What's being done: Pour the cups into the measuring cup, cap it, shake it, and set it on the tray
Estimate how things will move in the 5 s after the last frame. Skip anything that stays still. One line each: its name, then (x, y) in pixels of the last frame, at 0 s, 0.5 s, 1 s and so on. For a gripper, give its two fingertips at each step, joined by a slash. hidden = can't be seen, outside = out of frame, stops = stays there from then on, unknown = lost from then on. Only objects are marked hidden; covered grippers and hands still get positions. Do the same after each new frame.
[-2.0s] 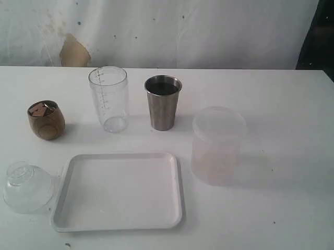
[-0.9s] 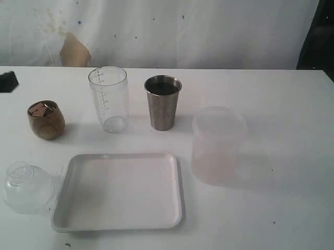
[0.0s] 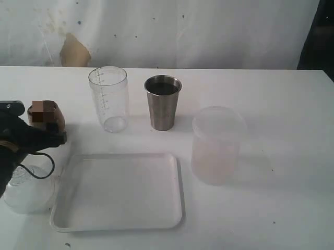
wooden cup: (46, 120) (46, 120) (46, 120) (49, 119) (47, 93) (45, 59) (52, 43) (69, 44) (75, 40) (77, 37) (80, 34)
gold coins and brown blocks: (43, 111) (43, 111) (43, 111) (48, 110) (47, 83) (44, 49) (60, 40) (94, 75) (113, 120) stops
clear domed lid: (29, 187) (31, 184) (33, 180) (35, 177) stops
robot's left gripper: (21, 122)/(58, 122) (30, 113)/(65, 110) (31, 112)/(66, 110) (37, 118)/(71, 115) (37, 118)/(69, 115) (33, 52)/(69, 62) (45, 29)/(69, 57) (74, 23)/(83, 59) (81, 21)/(80, 57) (85, 18)/(79, 53) (93, 20)/(78, 52)

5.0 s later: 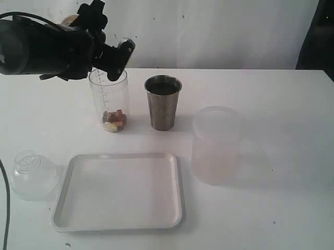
wooden cup: (80, 34) (81, 40) (83, 37) (55, 27) (23, 24) (30, 65) (50, 101) (58, 117) (58, 121) (59, 125) (59, 125)
robot's left gripper: (93, 20)/(78, 52) (95, 28)/(74, 55) (94, 23)/(79, 54) outside/(70, 28) (10, 10)/(45, 8) (34, 64)/(60, 75) (58, 104)/(73, 120) (60, 108)/(75, 123) (59, 108)/(76, 122) (48, 78)/(68, 90) (6, 52)/(6, 52)

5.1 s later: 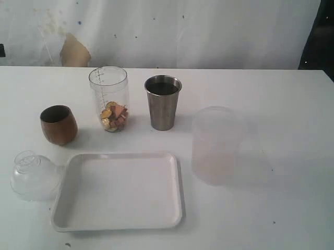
robot's right gripper: outside outside outside outside outside outside (213, 84)/(221, 80) (87, 123)/(120, 115) (129, 119)/(162, 114) (133, 108)/(170, 106) (141, 101)/(175, 100)

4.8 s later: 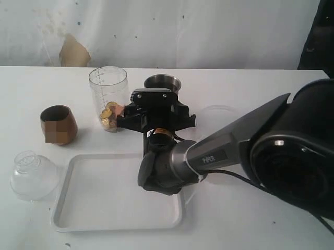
steel cup: (163, 102) (162, 100) (161, 93) (160, 86) (159, 79) (161, 54) (161, 49) (159, 45) (158, 43) (157, 42) (158, 52)
translucent plastic container: (220, 145) (222, 144) (223, 143) (225, 141) stops
robot's right gripper: (137, 101)/(173, 100) (148, 99)/(182, 98) (145, 93)/(177, 91) (147, 97)/(176, 94) (144, 75)/(174, 70) (141, 62)/(170, 46) (142, 62)/(163, 37) (145, 63)/(161, 35) (145, 62)/(158, 32) (145, 62)/(156, 31) (143, 62)/(167, 40)

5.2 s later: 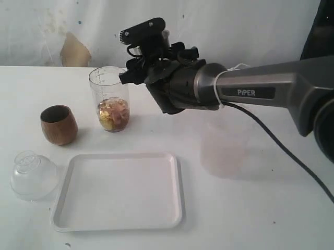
steel cup: (158, 56) (163, 80) (165, 99) (163, 102) stops
robot's right gripper: (141, 62)/(171, 52) (154, 90)/(182, 88) (150, 98)/(178, 96) (150, 103)/(182, 103) (141, 112)/(174, 110) (145, 124)/(157, 122) (127, 137)/(127, 137) (183, 85)/(183, 85) (238, 70)/(238, 70) (303, 119)/(303, 119) outside

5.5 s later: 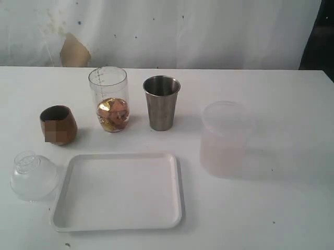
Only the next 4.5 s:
clear domed lid: (34, 177) (34, 177) (34, 177) (34, 177) (35, 177) (37, 177) (41, 138) (65, 75) (103, 53) (108, 59)
robot's left gripper: outside outside outside outside/(24, 164) (9, 152)/(45, 158) (20, 160)/(41, 164) (16, 115)/(39, 118) (46, 48)/(67, 51) (91, 34)/(109, 38) (96, 39)/(114, 44)

